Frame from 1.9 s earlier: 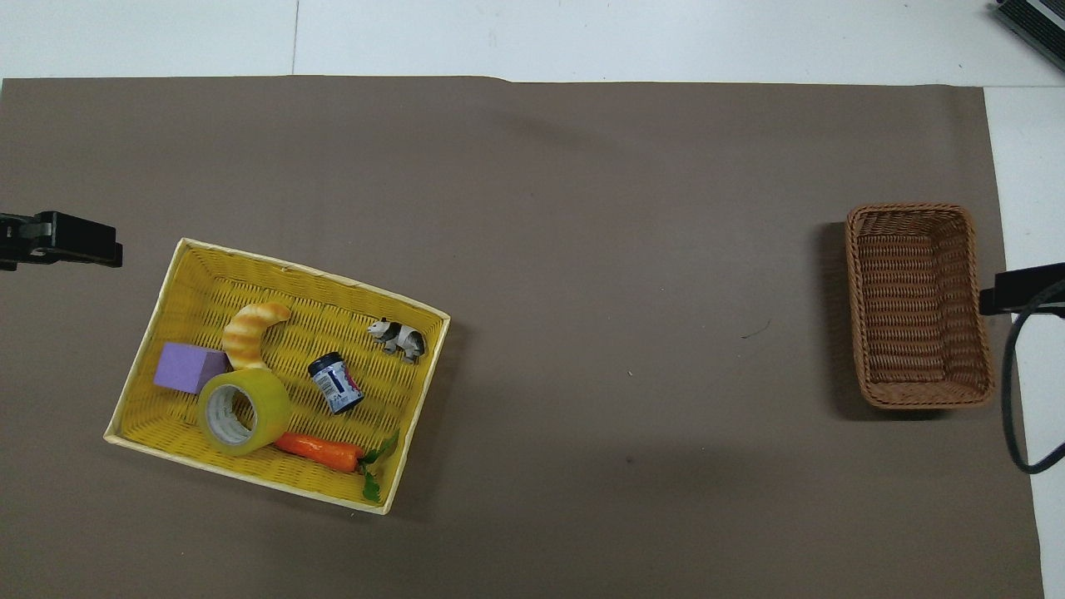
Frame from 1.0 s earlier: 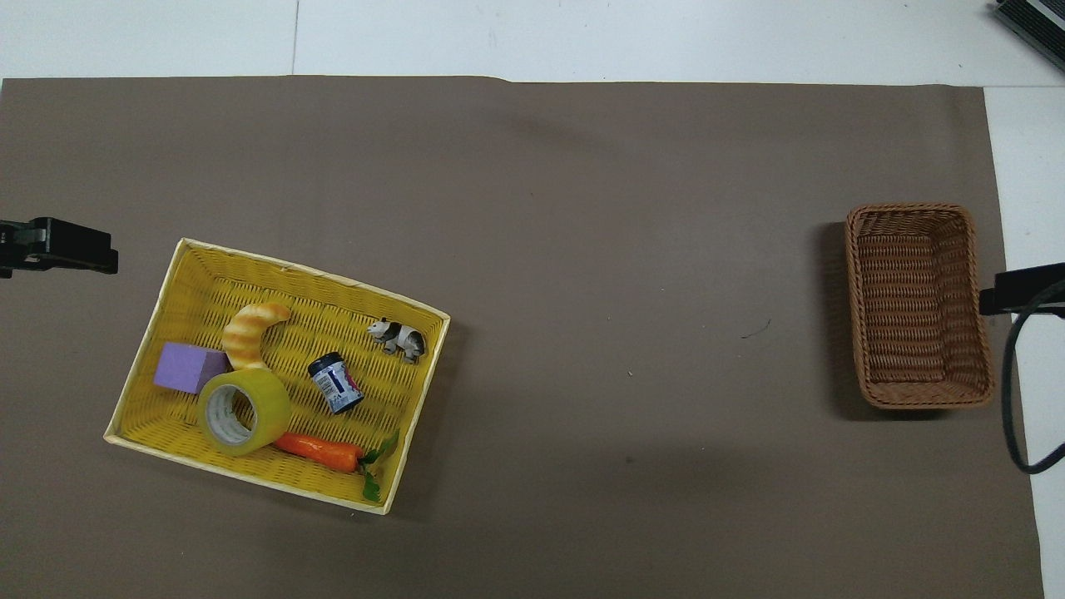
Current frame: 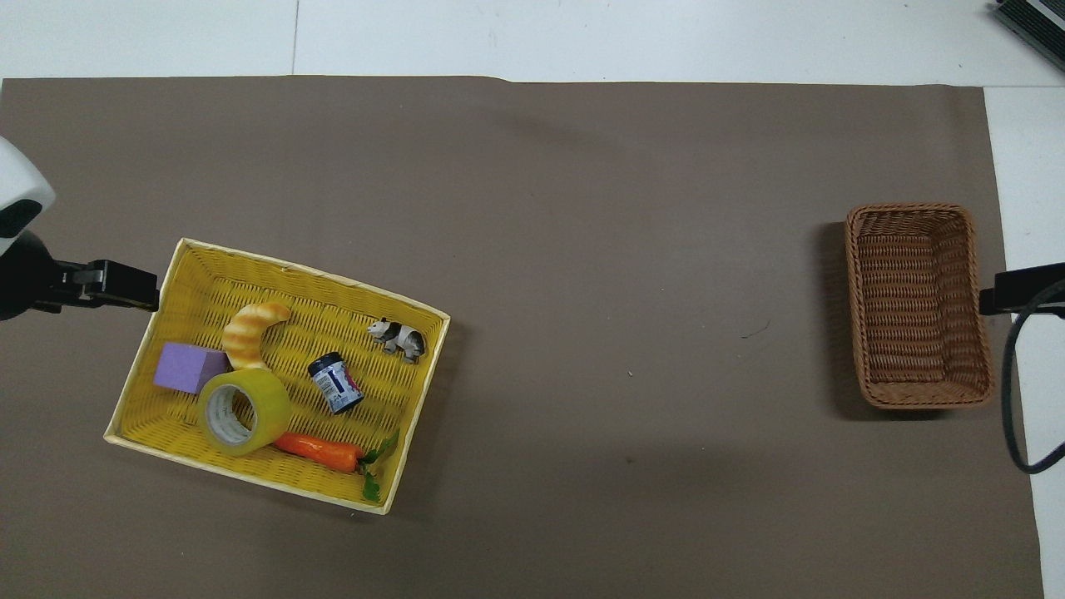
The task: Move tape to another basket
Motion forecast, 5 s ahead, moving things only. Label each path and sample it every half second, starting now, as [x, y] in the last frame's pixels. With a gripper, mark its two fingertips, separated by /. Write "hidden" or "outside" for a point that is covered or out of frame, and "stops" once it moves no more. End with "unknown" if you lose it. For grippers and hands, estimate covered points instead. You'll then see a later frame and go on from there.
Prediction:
yellow tape roll: [245, 411] [245, 411] [245, 411] [245, 411] [245, 411] [245, 411] [252, 410] [263, 406] [223, 356] [247, 321] [399, 338]
robot's left gripper: [146, 298]/[54, 299] [187, 342]/[102, 342] [202, 358]/[123, 360] [213, 374]/[142, 379] [189, 384]/[121, 385] [230, 408]/[174, 412] [236, 413]/[214, 416] [235, 406]/[222, 408] [196, 358]/[181, 359] [214, 321]/[198, 323] [370, 342]/[353, 346]
robot's right gripper: outside/[977, 304] outside/[977, 304] outside/[977, 304] outside/[977, 304] outside/[977, 304] outside/[977, 304] outside/[980, 304] outside/[977, 304] [1049, 319]/[953, 307] [920, 310]/[837, 312] [750, 294]/[679, 290]

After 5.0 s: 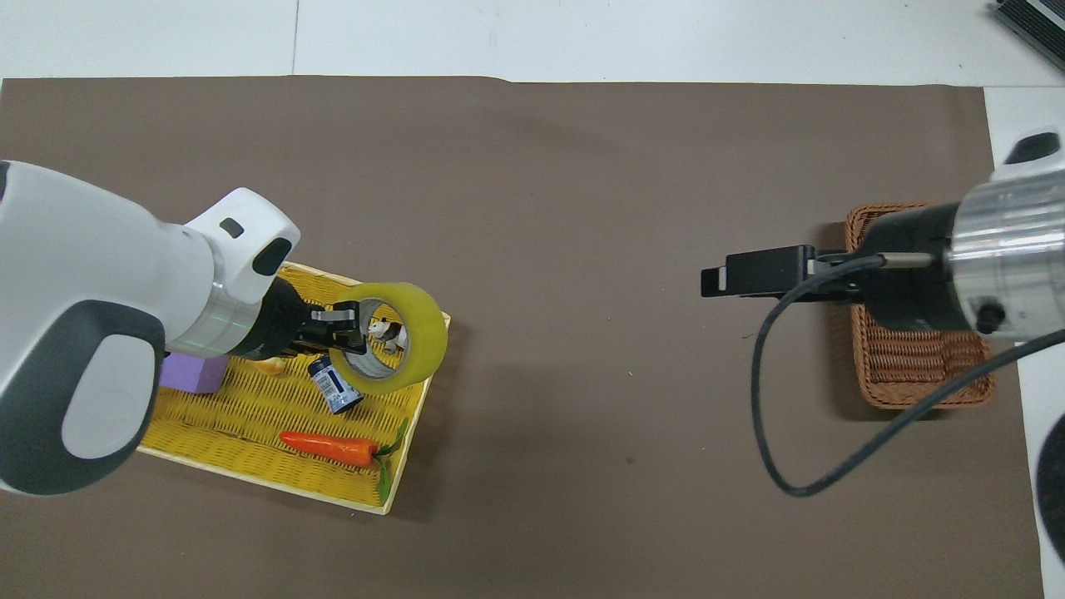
yellow tape roll: [388, 338] [500, 338] [574, 329] [612, 324] [634, 336] [678, 331] [856, 312] [904, 277] [918, 291] [920, 303] [914, 311]
robot's left gripper: [358, 341]/[340, 345] [466, 344]/[449, 349] [538, 336]/[521, 340] [575, 328]/[557, 332] [593, 323]/[553, 334] [559, 306]/[492, 331] [417, 254]/[359, 290] [277, 220]/[221, 256] [168, 217]/[88, 222] [80, 256]/outside [74, 287]/outside
robot's right gripper: [769, 292]/[698, 287] [655, 317]/[586, 325] [652, 321]/[586, 335] [647, 319]/[602, 332] [635, 332]/[630, 333] [671, 328]/[671, 328] [842, 312]/[842, 312] [893, 280]/[893, 280] [915, 288]/[915, 288] [914, 307]/[914, 307] [909, 310]/[903, 309]

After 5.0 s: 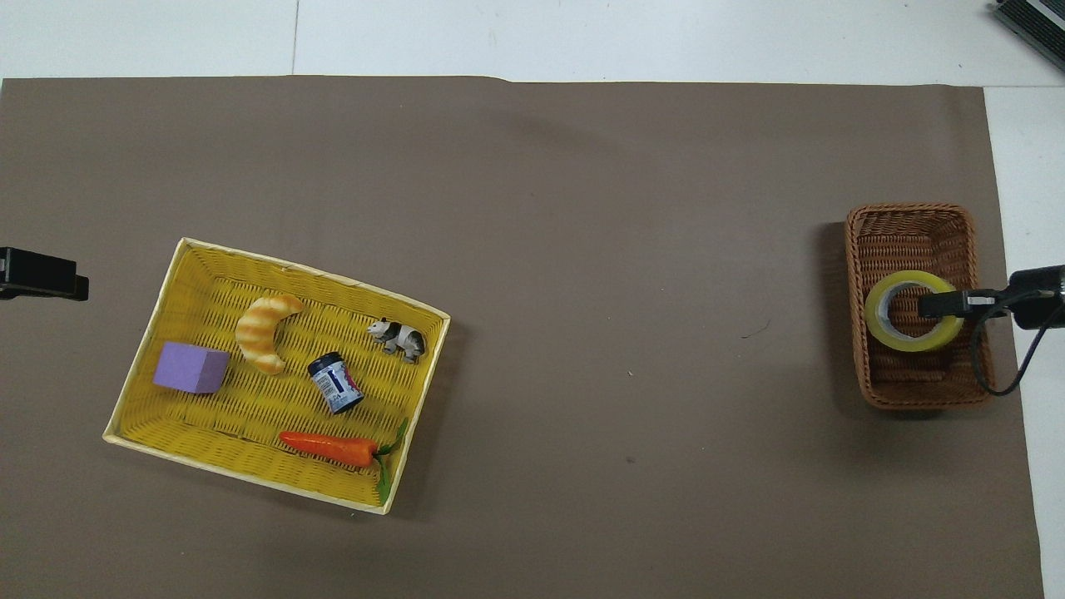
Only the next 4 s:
robot's right gripper: [908, 310]/[904, 309] [932, 300]/[906, 300] [973, 251]/[938, 254] [992, 204]/[933, 214] [960, 234]/[889, 234] [959, 276]/[875, 268] [1022, 295]/[927, 286] [1050, 318]/[952, 307] [1057, 316]/[956, 306]

